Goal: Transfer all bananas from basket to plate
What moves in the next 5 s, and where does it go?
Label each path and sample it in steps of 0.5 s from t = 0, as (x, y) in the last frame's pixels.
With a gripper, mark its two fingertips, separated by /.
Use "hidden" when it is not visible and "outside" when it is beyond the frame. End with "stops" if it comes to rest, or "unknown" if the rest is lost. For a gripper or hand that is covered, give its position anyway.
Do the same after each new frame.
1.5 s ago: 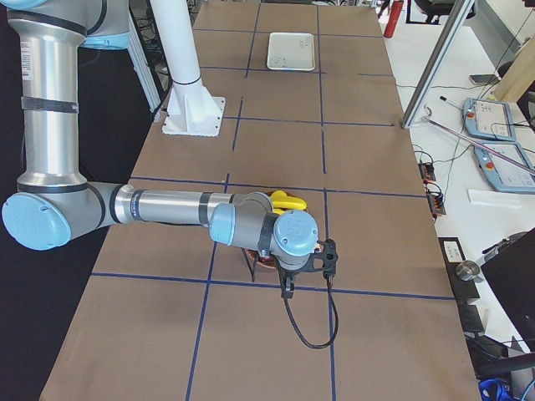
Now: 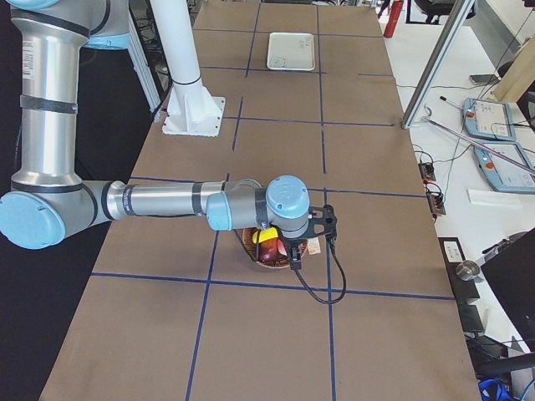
yellow banana: (278, 231) (278, 231) (278, 231) (278, 231) (279, 230) (280, 229) (293, 232) (321, 195) (333, 158) (324, 128) (315, 97)
robot's left gripper: outside outside outside outside outside outside outside outside (317, 2)/(319, 6) (323, 32)/(327, 32) (315, 45)/(322, 40)
robot's right gripper: (293, 231)/(296, 261) (286, 219)/(286, 245) (276, 216)/(276, 241) (271, 217)/(272, 241) (267, 222)/(268, 243) (268, 226)/(269, 236) (277, 230)/(278, 241) (313, 199)/(316, 210) (323, 146)/(324, 156) (313, 106)/(312, 115) (293, 82)/(294, 91)

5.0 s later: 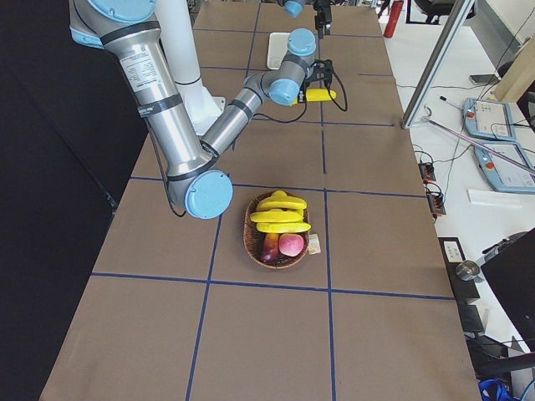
yellow banana: (315, 96) (307, 83) (298, 70) (297, 67) (298, 67) (299, 67) (306, 55) (314, 38) (304, 34) (296, 33) (294, 37)
robot's left gripper: (315, 46)/(321, 41) (306, 59)/(312, 53) (302, 66)/(307, 60) (298, 70)/(302, 64) (298, 70)/(300, 68) (301, 70)/(303, 68) (318, 62)/(320, 62) (319, 40)/(321, 42) (306, 32)/(307, 35) (300, 32)/(301, 35) (298, 34)/(300, 40)
robot's right gripper: (293, 81)/(293, 90) (285, 70)/(286, 78) (281, 67)/(282, 75) (281, 65)/(282, 74) (281, 64)/(282, 73) (279, 53)/(281, 74) (277, 53)/(278, 75) (277, 65)/(277, 86) (284, 78)/(283, 99) (286, 81)/(285, 102) (287, 84)/(286, 105)

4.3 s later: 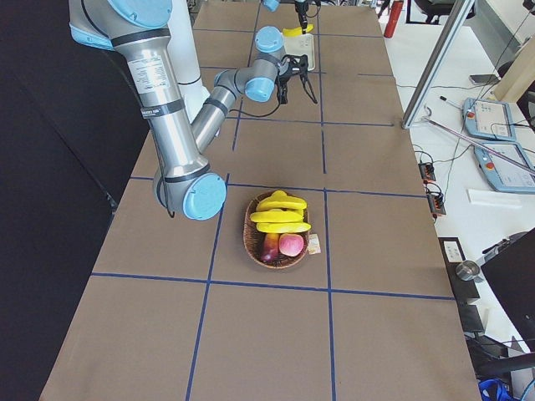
robot's right gripper: (286, 81)/(285, 102) (286, 82)/(285, 103) (287, 102)/(287, 122) (276, 148)/(278, 168) (276, 176)/(279, 196) (274, 189)/(277, 211) (272, 198)/(275, 220) (271, 204)/(273, 223) (271, 208)/(273, 225) stops

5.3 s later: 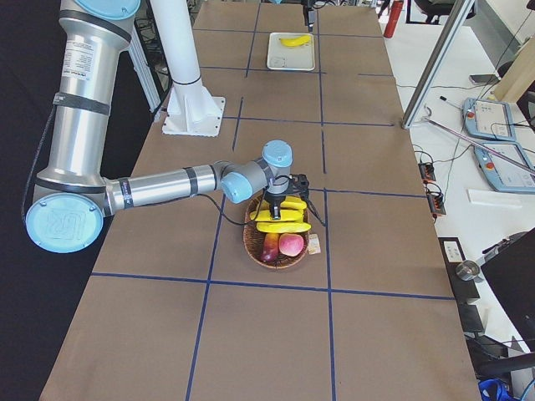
yellow banana: (277, 216) (277, 211) (286, 179) (297, 143) (300, 110) (292, 89) (287, 80) (286, 79) (287, 77) (290, 75) (294, 72)
robot's left gripper: (306, 26)/(309, 32) (306, 26)/(309, 32) (306, 26)/(309, 32) (307, 30)/(311, 35) (304, 45)/(309, 46) (294, 56)/(297, 53) (292, 66)/(295, 63) (288, 75)/(291, 73) (287, 80)/(290, 78) (289, 81)/(290, 81) (300, 78)/(301, 78)
robot's right gripper: (273, 210)/(274, 219) (273, 206)/(274, 215) (273, 201)/(274, 212) (293, 154)/(294, 164) (293, 104)/(294, 113) (283, 85)/(284, 94) (277, 77)/(279, 85) (276, 76)/(278, 84) (276, 74)/(277, 83) (274, 68)/(277, 84) (270, 67)/(274, 87)

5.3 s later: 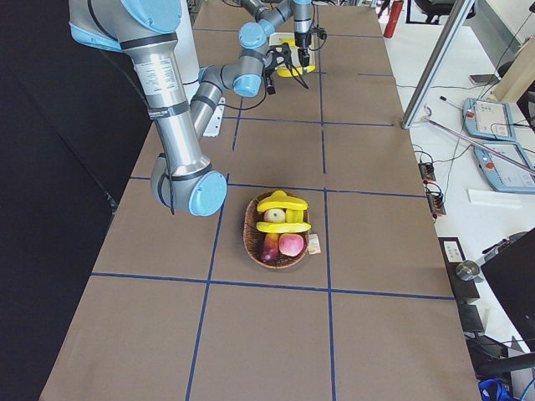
yellow banana: (296, 71) (294, 56) (293, 45) stops
yellow banana: (282, 204) (282, 204) (282, 204) (282, 204) (282, 204) (282, 204) (282, 204) (282, 204) (281, 202) (282, 196) (294, 155)
robot's left gripper: (303, 72)/(304, 74) (304, 56)/(305, 59) (298, 48)/(299, 51) (297, 44)/(298, 47) (299, 38)/(301, 47) (303, 33)/(306, 43) (303, 39)/(307, 48) (302, 42)/(306, 51) stops
robot's right gripper: (269, 71)/(273, 91) (272, 75)/(276, 95) (274, 77)/(277, 98) (274, 78)/(278, 98) (280, 86)/(283, 107) (284, 130)/(286, 151) (282, 171)/(283, 191) (274, 190)/(275, 209) (271, 197)/(272, 211) (272, 191)/(273, 199) (281, 154)/(282, 163)

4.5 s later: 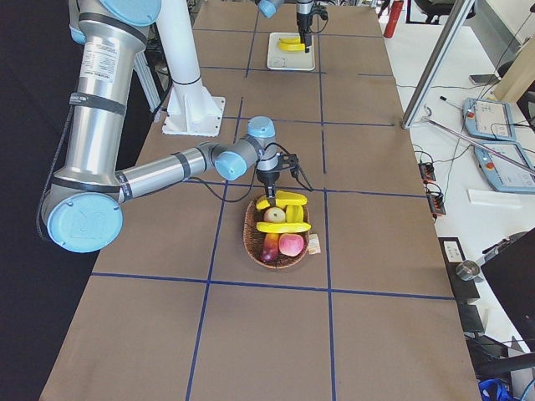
yellow banana: (281, 200) (293, 158) (294, 113) (289, 86) (286, 80) (284, 76) (284, 75) (292, 72) (298, 65) (294, 54) (292, 45)
robot's left gripper: (302, 44)/(306, 52) (302, 44)/(306, 52) (303, 55)/(308, 58) (299, 64)/(304, 61) (294, 76)/(300, 72) (292, 80)/(298, 77) (293, 81)/(295, 80) (302, 78)/(305, 77) (314, 65)/(316, 66) (303, 50)/(305, 52) (298, 45)/(301, 49)
robot's right gripper: (272, 193)/(273, 201) (279, 158)/(281, 167) (288, 104)/(289, 113) (277, 80)/(278, 89) (273, 74)/(274, 82) (273, 73)/(274, 81) (273, 70)/(274, 82) (270, 61)/(272, 81) (269, 67)/(271, 87) (279, 83)/(279, 103) (288, 95)/(287, 116)

